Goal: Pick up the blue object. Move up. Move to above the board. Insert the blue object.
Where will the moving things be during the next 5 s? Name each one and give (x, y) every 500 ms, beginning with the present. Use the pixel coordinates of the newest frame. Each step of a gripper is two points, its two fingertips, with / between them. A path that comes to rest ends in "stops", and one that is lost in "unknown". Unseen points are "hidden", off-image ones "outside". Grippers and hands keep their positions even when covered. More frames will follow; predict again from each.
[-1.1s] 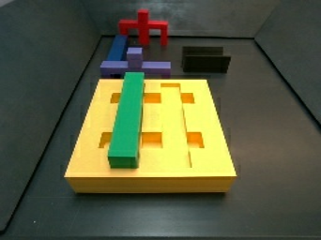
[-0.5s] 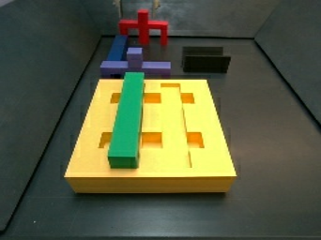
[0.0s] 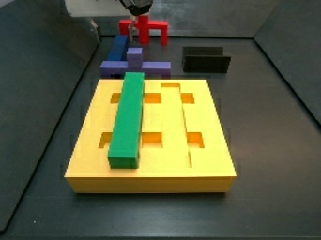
blue rectangular bar: (117, 54) (117, 54) (117, 54) (116, 54) (111, 53) (110, 46) (106, 26) (100, 2) hidden hidden hidden
robot gripper: (99, 43)/(131, 43) (101, 51)/(131, 51) (110, 54)/(124, 54) (109, 54)/(123, 54) (105, 53)/(120, 53) (104, 45)/(120, 45) (104, 40)/(120, 40) outside outside outside outside

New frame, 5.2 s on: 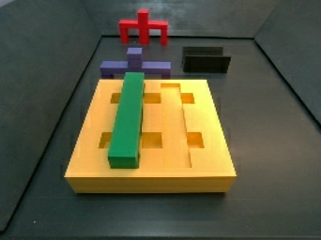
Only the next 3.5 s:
blue rectangular bar: hidden hidden (198, 24) (205, 69) (193, 87) (182, 105) (177, 117) (177, 121)
robot gripper: outside outside (173, 16)/(211, 16) (183, 62)/(216, 62) (173, 81)/(204, 81) (164, 99)/(193, 99) (160, 110)/(188, 110) (161, 116)/(188, 116)

